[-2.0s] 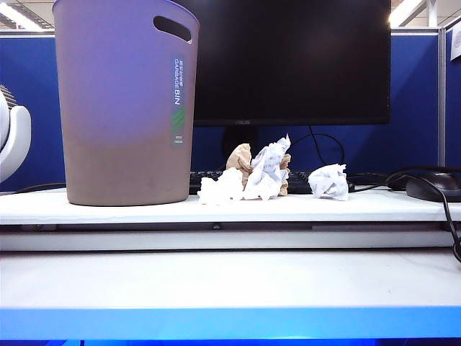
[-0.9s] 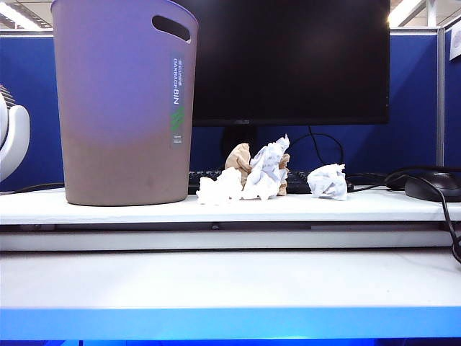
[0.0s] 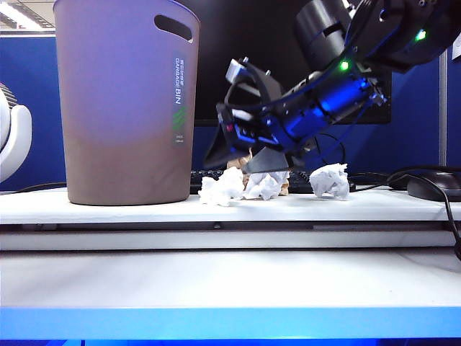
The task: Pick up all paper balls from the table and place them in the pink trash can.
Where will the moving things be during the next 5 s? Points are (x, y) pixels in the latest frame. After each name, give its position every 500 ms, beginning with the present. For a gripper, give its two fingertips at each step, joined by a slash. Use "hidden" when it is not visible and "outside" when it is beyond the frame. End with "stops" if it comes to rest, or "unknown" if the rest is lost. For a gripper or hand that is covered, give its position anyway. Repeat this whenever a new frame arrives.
small white paper ball: (215, 191) (202, 186) (199, 135) hidden hidden hidden hidden hidden hidden hidden hidden
large white crumpled paper: (267, 170) (267, 170) (267, 170) (267, 170) (267, 170) (267, 170) (266, 172) (264, 177) (262, 180) stops
robot's left gripper: outside outside outside outside outside outside (326, 127)/(394, 123) (297, 174)/(351, 174) (318, 159)/(355, 156) (327, 178)/(356, 178) (339, 178)/(341, 178)
robot's right gripper: (206, 162)/(246, 171) (207, 198)/(220, 200) (206, 88)/(208, 88) outside outside outside outside outside outside stops

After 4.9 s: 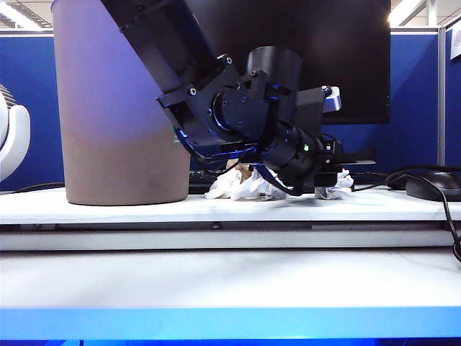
round white printed paper ball: (333, 184) (350, 182) (370, 184) (362, 185) (354, 180) (329, 100) hidden hidden hidden hidden hidden
large white crumpled paper: (260, 182) (262, 181) (263, 181) (269, 181) (272, 180) (272, 180) (272, 180) (272, 180) (272, 180) (273, 180) (281, 181)
robot's left gripper: (337, 178)/(342, 178) (326, 164)/(373, 163) (340, 194)/(385, 195) (355, 180)/(399, 177) (377, 178)/(381, 178) (354, 80)/(357, 79) outside outside outside outside outside
robot's right gripper: outside outside outside outside outside outside outside outside (270, 21)/(313, 30) (255, 167)/(297, 160) (257, 189)/(302, 181)

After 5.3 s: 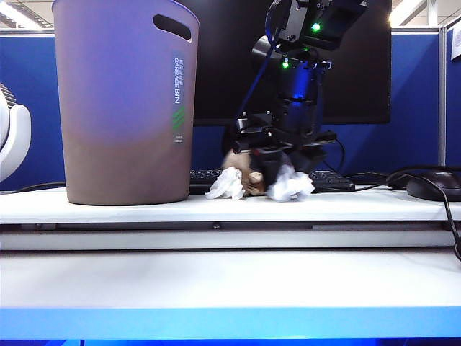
small white paper ball: (226, 185) (229, 185) (232, 185) (229, 185) (229, 185) (229, 185) (229, 185) (230, 185) (242, 187) (240, 108) (234, 18)
large white crumpled paper: (290, 182) (267, 125) (231, 37) hidden (171, 10) hidden hidden hidden hidden hidden hidden
brown crumpled paper: (246, 174) (229, 127) (208, 55) hidden hidden hidden hidden hidden hidden hidden hidden
robot's right gripper: (271, 195)/(292, 191) (281, 170)/(285, 169) (208, 12)/(211, 13) outside outside outside (228, 138)/(272, 131) (218, 187)/(261, 177) (238, 188)/(250, 185) (258, 140)/(261, 139) outside

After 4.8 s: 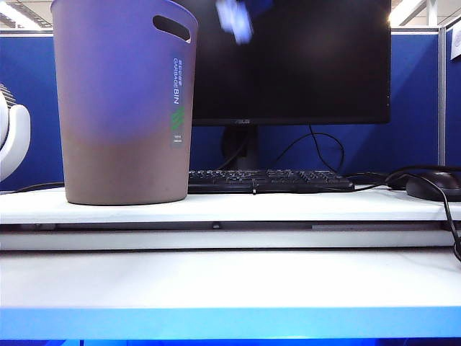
robot's right gripper: outside outside outside outside outside outside outside outside/(397, 1) (396, 7)/(398, 9) stops

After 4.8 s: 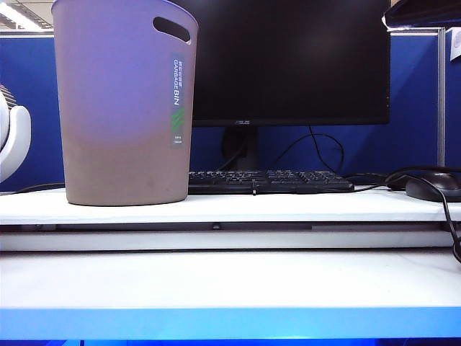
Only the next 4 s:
robot's right gripper: (396, 7)/(398, 9) (396, 7)/(398, 9) (396, 7)/(398, 9) (396, 7)/(398, 9) (396, 7)/(398, 9) outside outside outside outside

